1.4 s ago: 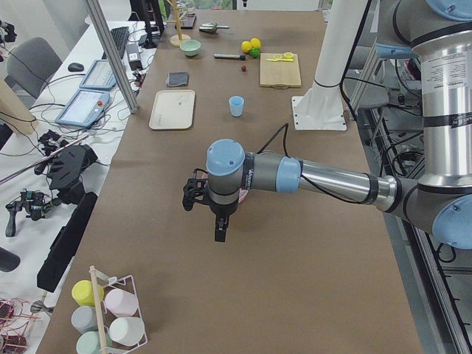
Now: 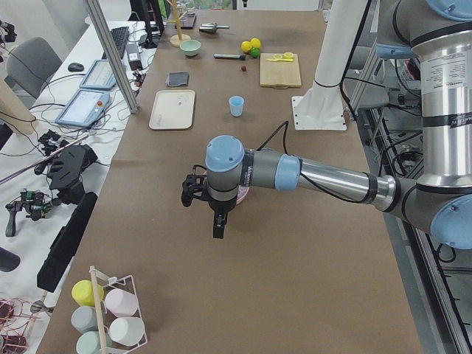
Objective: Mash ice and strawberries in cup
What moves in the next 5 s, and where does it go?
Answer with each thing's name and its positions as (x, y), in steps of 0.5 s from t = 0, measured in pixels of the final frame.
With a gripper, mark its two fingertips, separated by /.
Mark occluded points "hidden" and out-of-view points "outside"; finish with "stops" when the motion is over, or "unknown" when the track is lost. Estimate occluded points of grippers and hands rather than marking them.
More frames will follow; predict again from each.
robot's left gripper: (219, 235)/(223, 210) (217, 234)/(222, 208) (218, 235)/(223, 209) (218, 234)/(222, 208) (216, 224)/(216, 200) (219, 204)/(216, 182) (224, 188)/(217, 169) (235, 179)/(226, 163) (240, 181)/(232, 167) (241, 185)/(233, 172) (240, 186)/(234, 175)

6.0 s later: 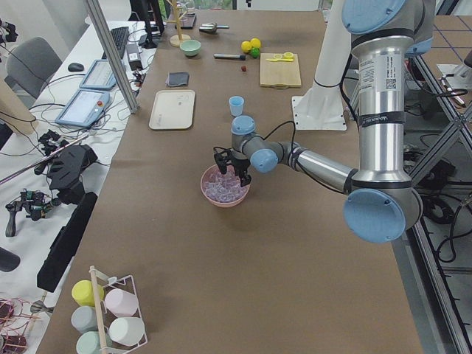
clear ice cube: (243, 184) (243, 184) (243, 184) (239, 178) (235, 170) (231, 163) (232, 143) (234, 121) (236, 103) hidden hidden
robot's left gripper: (242, 187)/(237, 176) (243, 187)/(238, 177) (243, 187)/(239, 179) (243, 185)/(241, 180) (241, 178)/(239, 173) (231, 166)/(229, 160) (225, 134)/(224, 129) (231, 113)/(229, 108) (235, 104)/(234, 100) (237, 101)/(236, 95) (232, 103)/(230, 91)

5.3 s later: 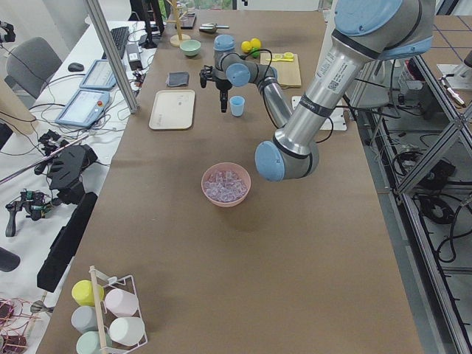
clear ice cube: (237, 192) (237, 192) (237, 192) (237, 192) (237, 192) (237, 192) (237, 192) (237, 192) (237, 190) (237, 188) (236, 178)
robot's left gripper: (223, 114)/(224, 101) (214, 145)/(223, 132) (216, 162)/(228, 150) (218, 173)/(234, 162) (226, 190)/(239, 177) (231, 194)/(241, 181) (235, 197)/(243, 186) (238, 197)/(244, 188) (239, 197)/(244, 189) (240, 194)/(243, 190) (241, 186)/(244, 181)
robot's right gripper: (246, 6)/(243, 2) (243, 8)/(239, 4) (240, 10)/(235, 6) stops

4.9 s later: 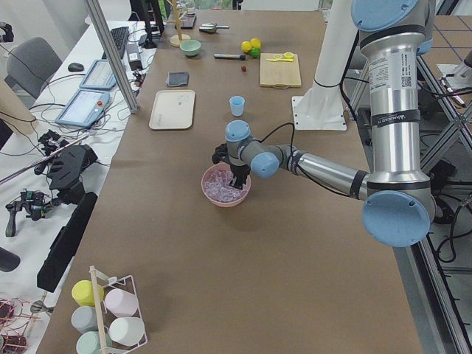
clear ice cube: (237, 186) (235, 154) (232, 122) (235, 100) (239, 92) hidden hidden hidden hidden hidden hidden
robot's left gripper: (240, 190)/(243, 185) (233, 162)/(236, 158) (228, 123)/(230, 118) (238, 98)/(240, 94) (239, 96)/(241, 92) (238, 100)/(240, 94) (232, 104)/(238, 91) (217, 123)/(227, 111) (209, 153)/(218, 139) (209, 174)/(217, 160) (211, 175)/(223, 163)

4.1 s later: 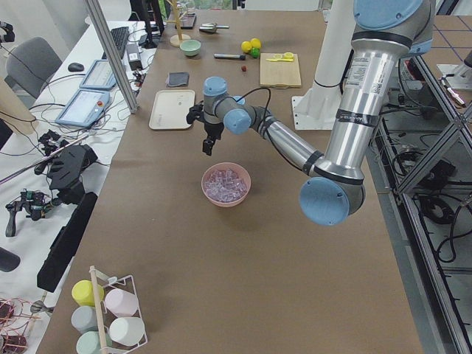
clear ice cube: (229, 174) (229, 174) (229, 174) (229, 174) (229, 174) (229, 174) (229, 174) (231, 172) (226, 163) (231, 142) (238, 119)
robot's left gripper: (209, 156)/(218, 141) (210, 176)/(218, 161) (211, 174)/(224, 163) (209, 172)/(228, 168) (214, 175)/(233, 172) (220, 177)/(238, 175) (224, 176)/(235, 175) (228, 174)/(233, 173) (223, 166)/(228, 165) (222, 139)/(226, 137) (238, 114)/(241, 111)

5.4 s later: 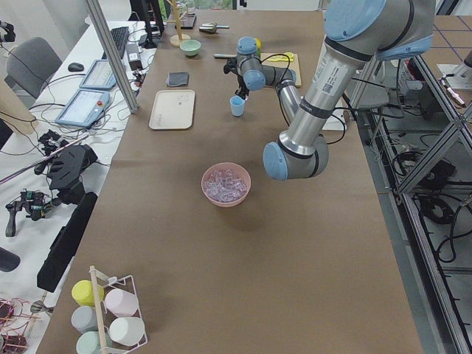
robot's left gripper: (244, 100)/(246, 97) (242, 96)/(244, 93) (239, 95)/(242, 93) (234, 98)/(242, 91) (231, 101)/(241, 90) (228, 118)/(235, 104) (223, 131)/(226, 115) (202, 152)/(209, 136) (192, 162)/(200, 145) stops
robot's right gripper: (245, 7)/(242, 6) (245, 7)/(242, 6) (245, 7)/(242, 5) (245, 7)/(242, 5) (243, 7)/(240, 5) (238, 14)/(236, 10) (233, 34)/(232, 28) (235, 53)/(234, 47) (239, 62)/(238, 56) (243, 67)/(241, 61) (245, 69)/(243, 64)

